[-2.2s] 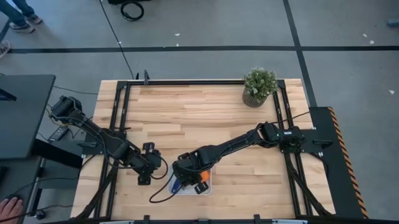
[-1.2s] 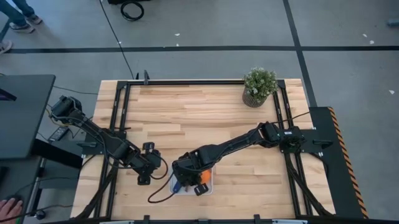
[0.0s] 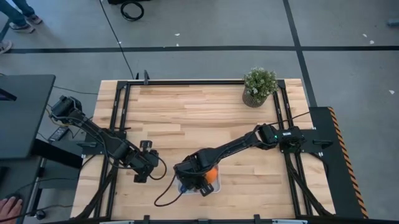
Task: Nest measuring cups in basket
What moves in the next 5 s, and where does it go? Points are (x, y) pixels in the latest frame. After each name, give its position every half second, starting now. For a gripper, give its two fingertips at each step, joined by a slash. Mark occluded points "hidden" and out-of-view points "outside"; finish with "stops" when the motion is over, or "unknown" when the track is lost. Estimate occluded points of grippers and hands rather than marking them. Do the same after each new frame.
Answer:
white rectangular basket: (199, 179) (204, 175) (206, 174) (209, 172) (210, 171) (208, 169) stops
orange measuring cup: (208, 174) (213, 171) (216, 170) (218, 169) (218, 169) (215, 167) (214, 167) hidden hidden (214, 166) (214, 169)
dark blue measuring cup: (189, 182) (195, 181) (199, 180) hidden hidden hidden hidden hidden hidden hidden (198, 164)
robot's right gripper: (197, 187)/(193, 182) (206, 182)/(202, 177) (208, 182)/(204, 177) (207, 179)/(204, 177) (205, 177)/(203, 175) (202, 171)/(200, 168) (199, 171)/(197, 168) (198, 166)/(197, 163) (197, 165)/(197, 162) (200, 165)/(199, 163) (199, 173)/(198, 167)

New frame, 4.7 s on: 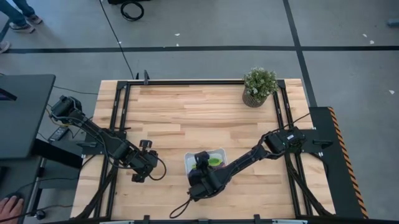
orange measuring cup: (214, 166) hidden hidden hidden hidden (211, 125) (213, 123) (212, 126) (211, 128) (210, 128) hidden
green measuring cup: (210, 163) (209, 166) (208, 165) hidden hidden hidden (211, 118) hidden hidden hidden hidden
robot's left gripper: (152, 162)/(151, 165) (152, 162)/(151, 165) (151, 162)/(150, 165) (151, 161)/(150, 165) (151, 160)/(150, 163) (150, 156)/(150, 160) (146, 154)/(147, 158) stops
robot's right gripper: (200, 166)/(199, 164) (198, 173)/(197, 167) (197, 169)/(196, 167) (200, 159)/(199, 156) (201, 147)/(202, 144) (201, 117)/(202, 115) (205, 109)/(206, 107) (203, 115)/(204, 112) (201, 120)/(202, 115) (200, 120)/(201, 116) (199, 109)/(201, 107)

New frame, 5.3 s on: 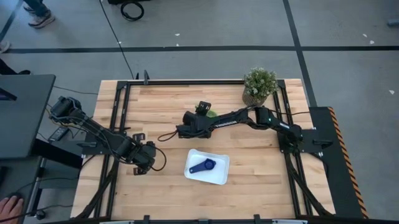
dark blue measuring cup: (204, 166) (204, 166) (204, 166) (204, 166) (204, 166) (204, 166) (204, 166) (206, 165) (205, 162) (205, 160) (210, 147)
robot's right gripper: (199, 109)/(200, 107) (200, 112)/(201, 107) (191, 115)/(193, 109) (200, 136)/(202, 130) (201, 161)/(199, 154) (200, 172)/(197, 166) (198, 172)/(195, 165) (202, 172)/(199, 165) (201, 167)/(199, 163) (202, 168)/(201, 167) (207, 164)/(207, 163)

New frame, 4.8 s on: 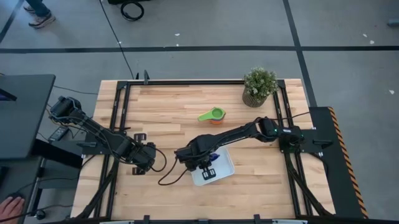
dark blue measuring cup: (207, 159) (215, 129) (216, 116) (211, 113) (211, 111) (212, 111) (212, 112) (212, 113) (213, 114) stops
robot's right gripper: (204, 167)/(204, 167) (208, 144)/(208, 143) (213, 117)/(213, 117) (203, 115)/(203, 115) (205, 115)/(205, 115) (207, 117)/(207, 116) (206, 116)/(206, 116) (206, 116)/(206, 116) (207, 117)/(206, 117) stops

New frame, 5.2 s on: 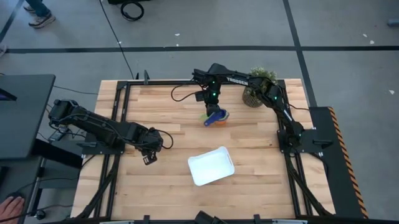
robot's right gripper: (208, 117)/(207, 116) (210, 119)/(210, 118) (209, 131)/(209, 131) (213, 131)/(213, 131) (208, 127)/(208, 127) (212, 130)/(212, 130) (214, 119)/(214, 119) (216, 120)/(216, 118) (217, 121)/(216, 115) (214, 118)/(214, 112) (214, 117)/(214, 108)

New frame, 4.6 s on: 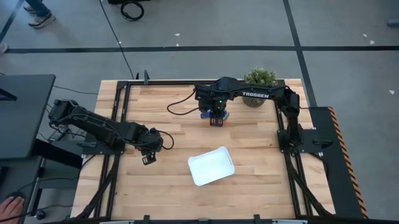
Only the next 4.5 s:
robot's right gripper: (214, 118)/(214, 111) (212, 118)/(213, 108) (210, 118)/(212, 108) (210, 125)/(214, 117) (211, 122)/(216, 114) (211, 120)/(217, 113) (216, 125)/(221, 117) (215, 124)/(219, 116) (215, 123)/(220, 115) (215, 120)/(221, 113)

